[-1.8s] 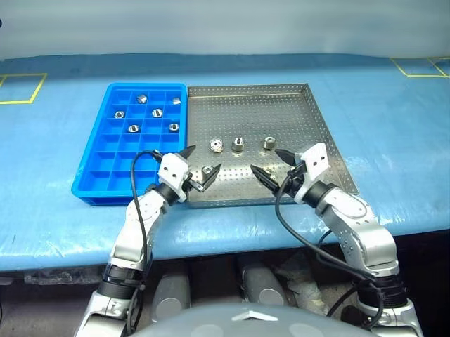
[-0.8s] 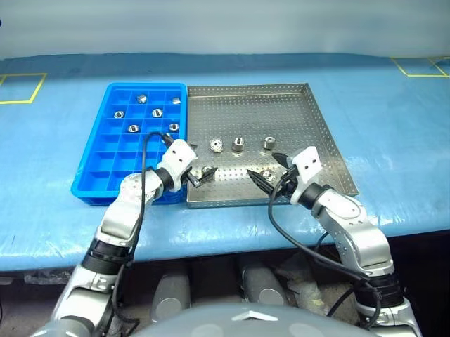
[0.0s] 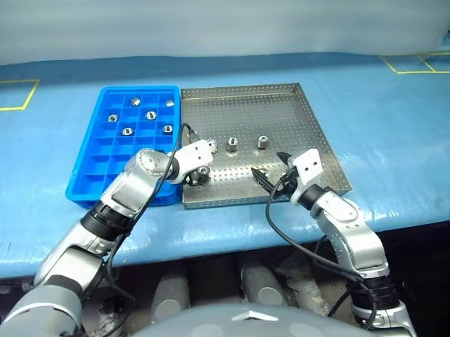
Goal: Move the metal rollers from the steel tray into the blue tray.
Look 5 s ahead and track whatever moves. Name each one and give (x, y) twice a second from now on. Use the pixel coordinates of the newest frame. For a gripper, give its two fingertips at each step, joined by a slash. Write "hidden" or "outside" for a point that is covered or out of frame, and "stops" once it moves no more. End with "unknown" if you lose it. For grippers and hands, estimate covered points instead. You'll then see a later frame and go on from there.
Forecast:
metal roller: (203, 173) (200, 170) (185, 147) (127, 112) hidden hidden hidden (103, 147) (96, 150) (84, 157) (79, 159)
metal roller: (211, 146) (208, 146) (210, 146) (211, 146) (211, 146) (211, 146) (210, 146) (210, 146) (204, 146) (194, 147) (190, 146)
metal roller: (232, 144) (229, 144) (231, 144) (233, 144) (233, 144) (232, 144) (231, 144) (232, 144) (226, 144) (216, 143) (212, 143)
metal roller: (262, 174) (259, 174) (261, 174) (263, 174) (263, 174) (262, 174) (262, 174) (262, 174) (256, 173) (248, 172) (245, 171)
metal roller: (263, 143) (260, 142) (262, 142) (264, 142) (264, 142) (263, 142) (262, 142) (263, 142) (257, 141) (247, 139) (243, 138)
left gripper: (200, 165)/(210, 179) (199, 161)/(211, 173) (187, 139)/(199, 146) (124, 105)/(134, 103) (105, 121)/(119, 121) (97, 135)/(113, 135) (96, 140)/(116, 140) (109, 120)/(141, 119) (153, 113)/(185, 117) (179, 128)/(203, 134) (182, 138)/(203, 145)
right gripper: (252, 168)/(276, 152) (252, 166)/(278, 150) (250, 164)/(276, 149) (250, 165)/(275, 150) (250, 166)/(275, 150) (250, 167)/(276, 151) (251, 167)/(276, 151) (251, 166)/(276, 151) (254, 167)/(280, 153) (258, 169)/(285, 155) (259, 168)/(286, 155)

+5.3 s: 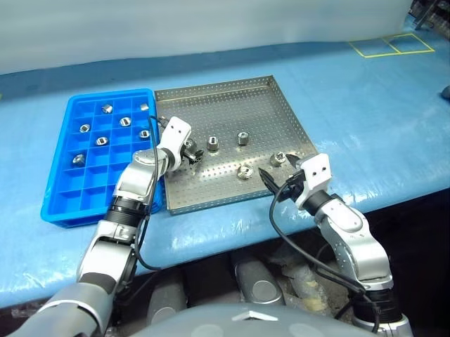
metal roller: (79, 159) (79, 159) (91, 154) (105, 147) (121, 138) (123, 137) (125, 135) (115, 139) (91, 150) (74, 159) (68, 163)
metal roller: (190, 145) (191, 144) hidden hidden hidden hidden hidden (99, 175) (77, 190) (63, 202) (58, 207)
metal roller: (212, 143) (212, 143) (223, 144) (236, 145) (250, 146) (252, 146) (253, 146) (244, 145) (224, 144) (212, 143) (198, 139)
metal roller: (245, 171) (245, 171) hidden hidden hidden hidden hidden (271, 179) (255, 173) (244, 171) (240, 171)
metal roller: (243, 138) (243, 138) (253, 140) (267, 143) (281, 146) hidden hidden (275, 145) (256, 140) (242, 137) (238, 137)
metal roller: (278, 159) (278, 159) (288, 163) (300, 167) (314, 173) (316, 174) (317, 175) (312, 173) (281, 159) (275, 158) (271, 157)
left gripper: (184, 142)/(203, 151) (185, 140)/(201, 146) (154, 144)/(169, 147) (117, 150)/(133, 150) (93, 163)/(108, 163) (97, 154)/(121, 148) (101, 144)/(134, 133) (156, 121)/(195, 123) (195, 131)/(224, 138) (203, 139)/(223, 144) (192, 136)/(206, 136)
right gripper: (258, 168)/(285, 154) (258, 168)/(285, 155) (252, 168)/(278, 154) (243, 167)/(267, 151) (233, 164)/(257, 147) (233, 162)/(257, 146) (233, 159)/(257, 144) (251, 149)/(280, 137) (266, 153)/(297, 144) (271, 155)/(302, 146) (271, 155)/(301, 146)

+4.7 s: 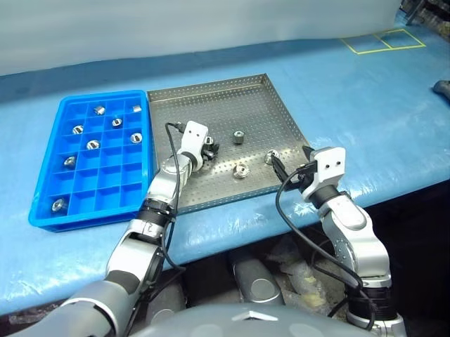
metal roller: (70, 162) (67, 164) (89, 150) hidden hidden (99, 146) (101, 145) (116, 138) (135, 131) (169, 121) (198, 116)
metal roller: (59, 206) (57, 207) (76, 191) (82, 187) (85, 184) (84, 185) (86, 184) (99, 175) (116, 165) (147, 151) (174, 143)
metal roller: (208, 143) (191, 137) hidden hidden hidden (111, 168) (113, 167) (127, 160) (144, 153) (174, 144) (200, 140)
metal roller: (241, 171) (240, 171) (255, 173) (258, 175) (261, 176) (261, 175) (257, 169) (242, 142) (224, 119) (208, 117) (218, 118)
metal roller: (238, 137) (237, 137) (255, 140) (261, 141) (264, 141) (263, 141) (262, 140) hidden hidden (327, 165) (356, 181)
metal roller: (272, 157) (271, 157) (287, 163) (292, 165) (295, 166) (295, 166) hidden hidden hidden (355, 202) (381, 224)
left gripper: (202, 140)/(219, 145) (185, 133)/(198, 131) (108, 140)/(124, 137) (107, 152)/(124, 149) (106, 154)/(130, 148) (132, 136)/(166, 134) (175, 126)/(204, 137) (162, 133)/(193, 142) (146, 142)/(179, 149) (124, 157)/(160, 159) (121, 160)/(157, 161)
right gripper: (271, 155)/(302, 146) (270, 155)/(300, 146) (257, 154)/(286, 143) (257, 156)/(286, 145) (258, 157)/(286, 146) (256, 163)/(283, 151) (251, 170)/(271, 158) (231, 145)/(250, 134) (211, 122)/(228, 113) (198, 119)/(214, 111) (209, 120)/(225, 112)

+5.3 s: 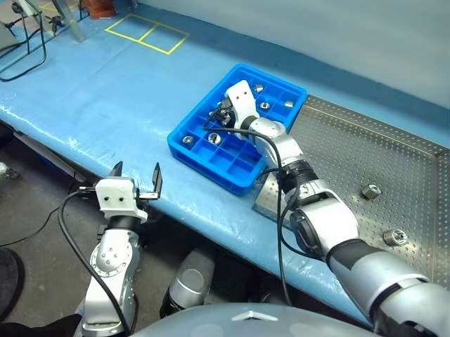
metal roller: (214, 114) (215, 114) (213, 114) (184, 120) (135, 130) (128, 132) (127, 133) (133, 131) (158, 125) (183, 119) (175, 121)
metal roller: (188, 140) (189, 140) (188, 140) (161, 149) (116, 165) (110, 168) (109, 168) (116, 165) (138, 156) (161, 147) (153, 150)
metal roller: (214, 138) (215, 138) (214, 138) (188, 144) (143, 153) (138, 155) (137, 155) (142, 153) (164, 147) (186, 141) (179, 143)
metal roller: (226, 116) (241, 125) (242, 133) (214, 135) (170, 138) (164, 139) (164, 139) (170, 138) (193, 135) (216, 133) (208, 134)
metal roller: (371, 192) (373, 192) (371, 191) (342, 174) (294, 150) (284, 146) (278, 139) (233, 118) (224, 136) (215, 154) (191, 169)
metal roller: (395, 237) (397, 239) (395, 237) (368, 215) (323, 181) (316, 176) hidden hidden hidden hidden (362, 206)
left gripper: (122, 161)/(157, 162) (126, 155)/(162, 158) (134, 147)/(170, 152) (161, 134)/(195, 143) (182, 130)/(213, 142) (182, 132)/(212, 144) (180, 134)/(210, 145) (160, 144)/(191, 153) (159, 141)/(191, 151) (157, 139)/(190, 149) (173, 136)/(205, 148)
right gripper: (217, 119)/(233, 110) (231, 125)/(247, 115) (240, 128)/(259, 115) (273, 128)/(294, 121) (292, 144)/(313, 138) (277, 145)/(296, 140) (270, 143)/(286, 136) (223, 123)/(242, 114) (221, 132)/(238, 119) (219, 140)/(233, 124) (250, 138)/(268, 123)

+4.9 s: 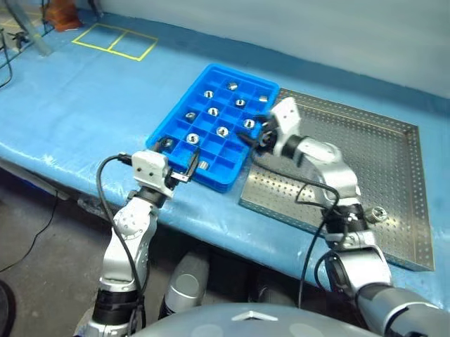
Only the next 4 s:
metal roller: (191, 117) (113, 139) (106, 143) (110, 141) (124, 134) (143, 127) (148, 125) (150, 125) (109, 141)
metal roller: (167, 143) (98, 175) (91, 180) (94, 177) (107, 169) (125, 159) (129, 157) (131, 156) (94, 178)
metal roller: (193, 139) (123, 161) (117, 164) (120, 162) (134, 156) (151, 149) (155, 147) (157, 147) (120, 163)
metal roller: (222, 131) (152, 143) (146, 145) (149, 145) (162, 140) (179, 136) (183, 135) (185, 134) (148, 145)
metal roller: (203, 165) (143, 184) (138, 186) (139, 185) hidden (169, 172) (169, 171) (171, 172) (139, 185)
metal roller: (376, 215) (305, 171) (299, 168) (288, 153) (238, 111) (208, 131) (197, 142) (198, 155) (164, 162)
left gripper: (166, 138)/(198, 148) (203, 132)/(231, 147) (203, 133)/(231, 148) (195, 134)/(223, 148) (170, 142)/(201, 152) (153, 148)/(185, 156) (150, 149)/(182, 157) (158, 136)/(191, 145) (197, 132)/(226, 148)
right gripper: (237, 133)/(254, 117) (302, 155)/(326, 147) (288, 167)/(308, 161) (278, 156)/(296, 147) (225, 114)/(246, 106) (200, 136)/(216, 125) (190, 148)/(204, 136) (198, 146)/(215, 137) (248, 146)/(275, 133)

